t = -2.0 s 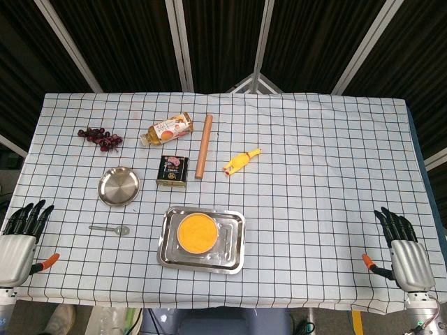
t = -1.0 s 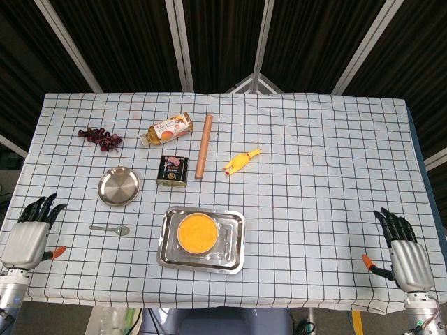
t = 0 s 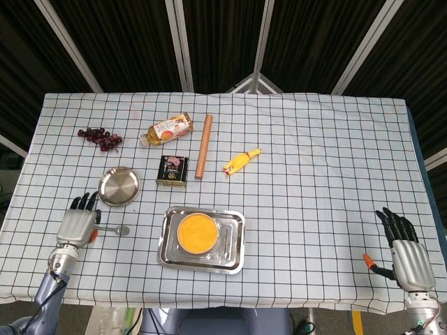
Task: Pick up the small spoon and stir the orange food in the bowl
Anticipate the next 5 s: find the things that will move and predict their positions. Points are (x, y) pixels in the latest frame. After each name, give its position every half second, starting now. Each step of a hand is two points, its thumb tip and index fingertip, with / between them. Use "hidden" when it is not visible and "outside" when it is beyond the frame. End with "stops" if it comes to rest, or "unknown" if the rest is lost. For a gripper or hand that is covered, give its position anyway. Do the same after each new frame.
small translucent spoon: (111, 230) (112, 230) (112, 231) (120, 228) (144, 224) (182, 223) (186, 228) stops
left robot hand: (96, 231)/(98, 223) (99, 231)/(101, 224) (102, 231)/(103, 226) (108, 227)/(109, 222) (132, 222)/(133, 217) (170, 221)/(172, 216) (174, 227)/(177, 221) (175, 229)/(179, 218) (164, 225)/(168, 217) (166, 225)/(168, 218) (168, 225)/(171, 219)

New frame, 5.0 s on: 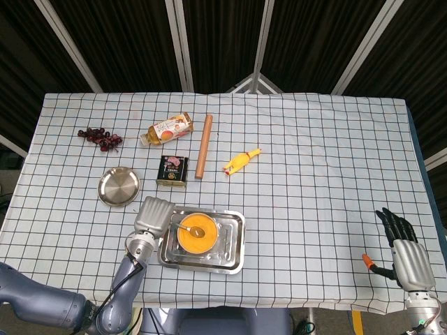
left robot hand: (168, 225)/(171, 219) (171, 225)/(174, 220) (172, 225)/(175, 220) (174, 226)/(177, 220) (174, 224)/(177, 219) (174, 218)/(177, 213) (175, 215)/(180, 210) (181, 209)/(187, 206) (186, 204)/(194, 202) (186, 203)/(194, 200) (193, 209)/(200, 206)

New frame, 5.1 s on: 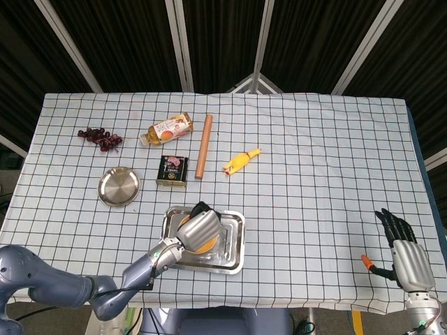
left robot hand: (195, 211)/(202, 208) (189, 210)/(196, 207) (179, 202)/(187, 198) (185, 208)/(193, 204) (189, 211)/(196, 208) (187, 210)/(194, 207) (187, 213)/(195, 209) (177, 202)/(185, 200) (186, 209)/(193, 205) (189, 213)/(197, 209) (180, 204)/(187, 201)

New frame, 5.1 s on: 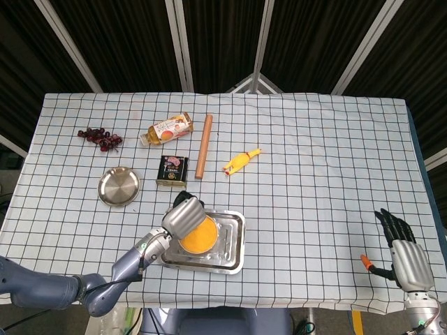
left robot hand: (178, 202)/(185, 199) (174, 198)/(182, 195) (180, 205)/(187, 201) (185, 210)/(192, 206) (186, 211)/(193, 208) (182, 208)/(189, 204) (187, 209)/(194, 207) (197, 212)/(202, 214) (190, 210)/(195, 210) (162, 199)/(168, 194) (120, 188)/(123, 181)

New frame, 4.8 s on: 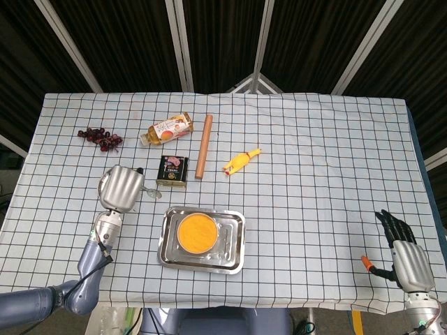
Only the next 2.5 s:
small translucent spoon: (145, 190) (112, 185) (110, 190) stops
left robot hand: (137, 190)/(140, 183) (101, 187)/(104, 180) (96, 192)/(99, 185) (98, 193)/(100, 186) (93, 198)/(97, 179) (80, 213)/(85, 170)

